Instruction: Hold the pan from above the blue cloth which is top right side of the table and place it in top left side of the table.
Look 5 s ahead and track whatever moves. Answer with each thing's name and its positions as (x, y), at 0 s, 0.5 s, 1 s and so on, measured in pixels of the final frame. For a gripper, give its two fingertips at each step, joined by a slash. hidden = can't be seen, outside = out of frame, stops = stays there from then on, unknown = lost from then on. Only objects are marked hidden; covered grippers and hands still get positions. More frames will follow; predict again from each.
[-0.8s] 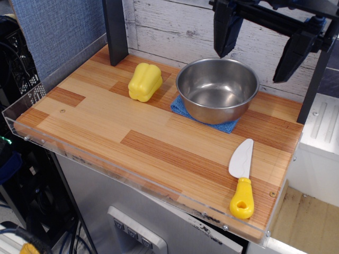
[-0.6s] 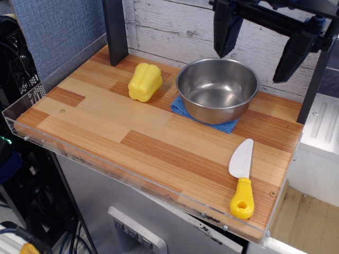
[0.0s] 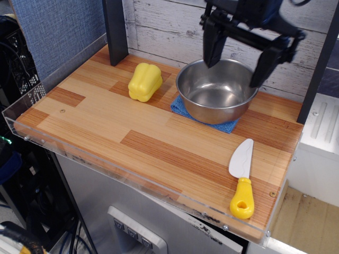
steel bowl-shaped pan: (218, 91) (218, 91) (218, 91) (219, 91) (215, 93) (215, 84) (193, 56) (118, 40) (54, 46) (47, 62) (58, 75)
black robot gripper: (210, 66)/(255, 86) (207, 73)/(246, 91) (218, 87)/(256, 104) (218, 110)/(252, 129) (230, 118)/(247, 128) (241, 105)/(249, 111) (224, 73)/(233, 78) (155, 57)/(164, 61) (91, 63)/(101, 67) (78, 76)/(88, 80) (87, 88)/(95, 92)

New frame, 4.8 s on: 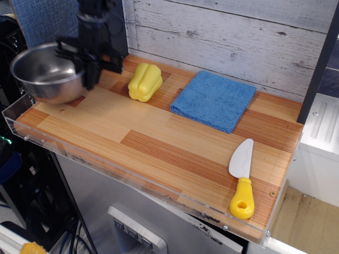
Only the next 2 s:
steel bowl-shaped pan: (52, 73) (67, 79) (77, 82) stops
black robot gripper: (81, 85)/(90, 89) (96, 93)/(104, 96) (101, 89)/(114, 94) (90, 70)/(115, 77) (79, 50)/(117, 61)

